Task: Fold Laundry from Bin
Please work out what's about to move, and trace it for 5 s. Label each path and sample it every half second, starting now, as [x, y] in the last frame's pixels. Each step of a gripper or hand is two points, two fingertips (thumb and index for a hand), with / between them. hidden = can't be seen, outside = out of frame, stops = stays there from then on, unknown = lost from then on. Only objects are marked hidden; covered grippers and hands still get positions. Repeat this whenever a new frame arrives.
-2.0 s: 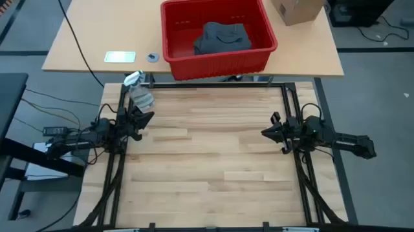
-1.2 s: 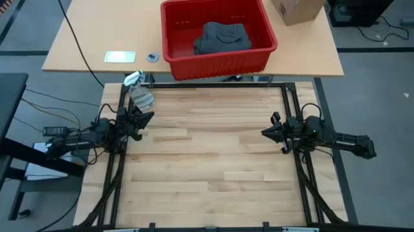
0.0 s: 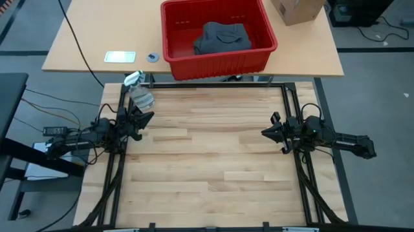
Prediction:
robot's left gripper: [154, 114]/[154, 114] [154, 114]/[154, 114] [154, 114]/[154, 114] [154, 114]/[154, 114] [154, 114]/[154, 114] [154, 114]/[154, 114] [152, 109]/[152, 109] [141, 98]/[141, 98] [156, 111]/[156, 112] [163, 107]/[165, 111] [175, 83]/[180, 85]
robot's right gripper: [262, 133]/[261, 131] [262, 133]/[261, 131] [262, 133]/[261, 131] [266, 130]/[265, 128] [262, 110]/[262, 110] [256, 112]/[256, 112] [241, 105]/[242, 106] [229, 92]/[234, 94] [235, 78]/[240, 81] [249, 60]/[254, 63] [262, 31]/[269, 33]

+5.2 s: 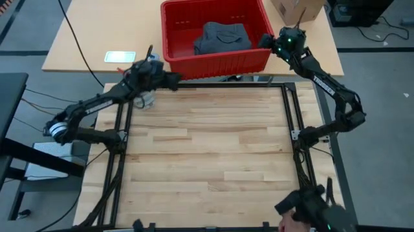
dark grey shorts: [223, 39] [223, 39] [223, 39] [223, 39] [222, 40] [219, 40] [218, 41] [221, 55] [230, 105] [234, 133] [234, 134]
human hand: [283, 213]/[296, 209] [274, 195]/[287, 192] [265, 178]/[279, 174] [256, 160]/[270, 156] [252, 166]/[265, 160] [256, 169]/[268, 164] outside outside outside outside outside
robot's left gripper: [179, 72]/[184, 74] [184, 57]/[189, 58] [185, 59]/[190, 59] [184, 58]/[190, 58] [184, 57]/[189, 58] [172, 61]/[178, 62] [169, 61]/[174, 64] [165, 61]/[169, 66] [164, 73]/[168, 78] [165, 89]/[168, 94] [183, 100]/[186, 104]
robot's right gripper: [261, 37]/[266, 39] [253, 33]/[259, 33] [246, 27]/[251, 27] [241, 33]/[247, 33] [236, 41]/[240, 40] [233, 36]/[233, 36] [225, 31]/[225, 31] [222, 82]/[222, 82] [232, 129]/[233, 128] [249, 140]/[259, 133] [252, 145]/[264, 142]

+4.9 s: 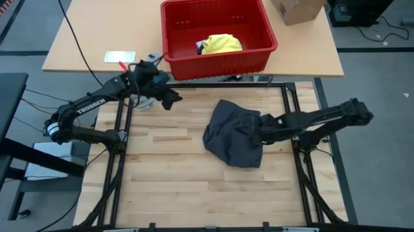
dark grey shorts: [234, 134] [234, 136] [233, 134] [223, 126] [218, 140] [224, 150] stops
robot's left gripper: [179, 95]/[183, 99] [184, 117]/[188, 119] [178, 104]/[183, 106] [181, 110]/[184, 114] [174, 108]/[177, 114] [194, 128]/[196, 134] [205, 132]/[207, 140] [198, 129]/[195, 140] [201, 121]/[197, 128] [204, 125]/[201, 131] [207, 131]/[204, 135]
robot's right gripper: [253, 142]/[266, 138] [242, 153]/[249, 151] [231, 143]/[231, 141] [217, 121]/[217, 120] [238, 154]/[238, 153] [248, 141]/[249, 140] [250, 137]/[250, 136] [256, 134]/[257, 133] [251, 134]/[251, 133] stops

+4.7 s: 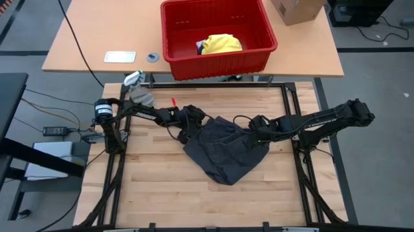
dark grey shorts: [226, 148] [226, 150] [217, 139] [223, 124] [230, 108] [228, 100] [219, 115] [219, 135] [220, 137] [223, 141] [224, 147]
robot's left gripper: [204, 127]/[200, 133] [204, 133]/[203, 133] [184, 129]/[184, 129] [177, 152]/[177, 152] [191, 114]/[191, 115] [182, 74]/[182, 74] [185, 139]/[185, 139] [189, 172]/[191, 174] [178, 162]/[182, 167] [170, 158]/[172, 163] [167, 160]/[168, 165]
robot's right gripper: [251, 136]/[251, 136] [253, 134]/[253, 133] [244, 125]/[245, 125] [256, 116]/[256, 116] [269, 97]/[269, 96] [268, 63]/[268, 63] [254, 134]/[255, 133] [255, 164]/[256, 162] [256, 160]/[259, 158] [267, 169]/[269, 169] [262, 172]/[264, 172]

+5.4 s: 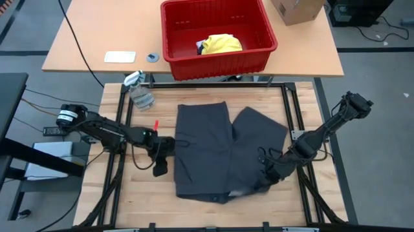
dark grey shorts: [226, 152] [226, 157] [226, 157] [220, 161] [220, 161] [218, 161] [212, 157] [209, 148] [225, 148] [202, 160] [203, 161]
robot's left gripper: [167, 166]/[167, 171] [176, 164]/[177, 169] [178, 152]/[180, 157] [180, 141]/[183, 145] [181, 164]/[184, 169] [165, 175]/[168, 180] [152, 172]/[155, 178] [153, 168]/[156, 173] [164, 157]/[168, 163] [156, 159]/[158, 165] [170, 163]/[173, 169]
robot's right gripper: [255, 189]/[258, 189] [252, 172]/[256, 172] [241, 171]/[245, 168] [223, 179]/[225, 175] [228, 158]/[230, 154] [231, 157]/[235, 154] [207, 150]/[210, 148] [219, 137]/[223, 133] [237, 149]/[241, 145] [205, 147]/[208, 145] [238, 147]/[242, 143]

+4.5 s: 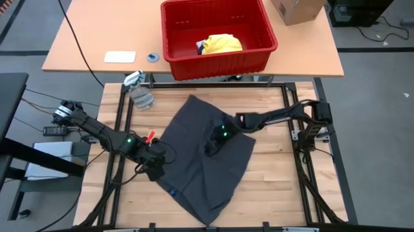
dark grey shorts: [202, 160] [203, 161] [203, 160] [202, 157] [202, 157] [202, 157] [201, 160] [201, 164] [197, 159] [193, 155] [194, 153]
robot's left gripper: [156, 159]/[158, 165] [170, 163]/[173, 169] [174, 164]/[176, 170] [175, 147]/[177, 153] [184, 195]/[183, 204] [189, 208]/[187, 221] [183, 206]/[182, 212] [173, 214]/[173, 214] [155, 176]/[155, 176] [149, 163]/[150, 163] [157, 161]/[157, 161]
robot's right gripper: [205, 147]/[208, 145] [238, 147]/[242, 143] [248, 182]/[251, 178] [230, 180]/[231, 174] [249, 188]/[246, 181] [260, 191]/[253, 182] [256, 183]/[254, 174] [258, 194]/[257, 193] [227, 142]/[227, 141] [213, 125]/[213, 124] [214, 119]/[214, 119]

